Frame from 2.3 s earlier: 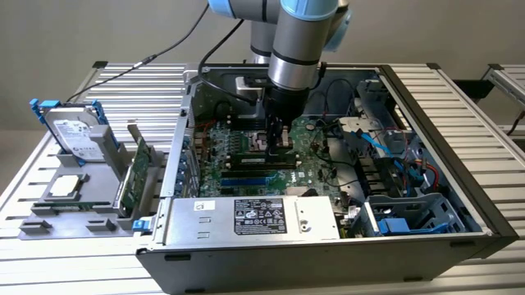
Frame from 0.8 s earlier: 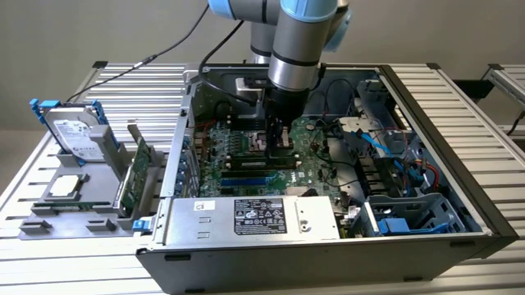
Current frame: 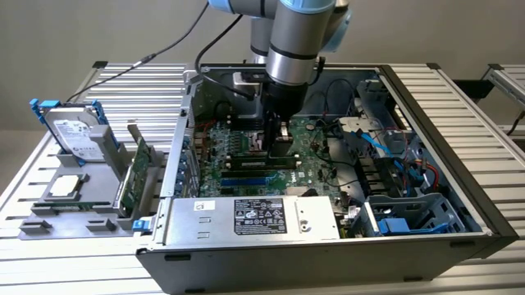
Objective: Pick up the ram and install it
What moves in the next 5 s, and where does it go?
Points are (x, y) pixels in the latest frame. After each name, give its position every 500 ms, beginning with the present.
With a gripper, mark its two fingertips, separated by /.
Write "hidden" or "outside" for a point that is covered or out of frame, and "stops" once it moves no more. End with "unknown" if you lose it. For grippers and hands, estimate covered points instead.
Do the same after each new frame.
gripper: (267, 150)/(270, 164) (265, 146)/(269, 159) (265, 147)/(268, 158) stops

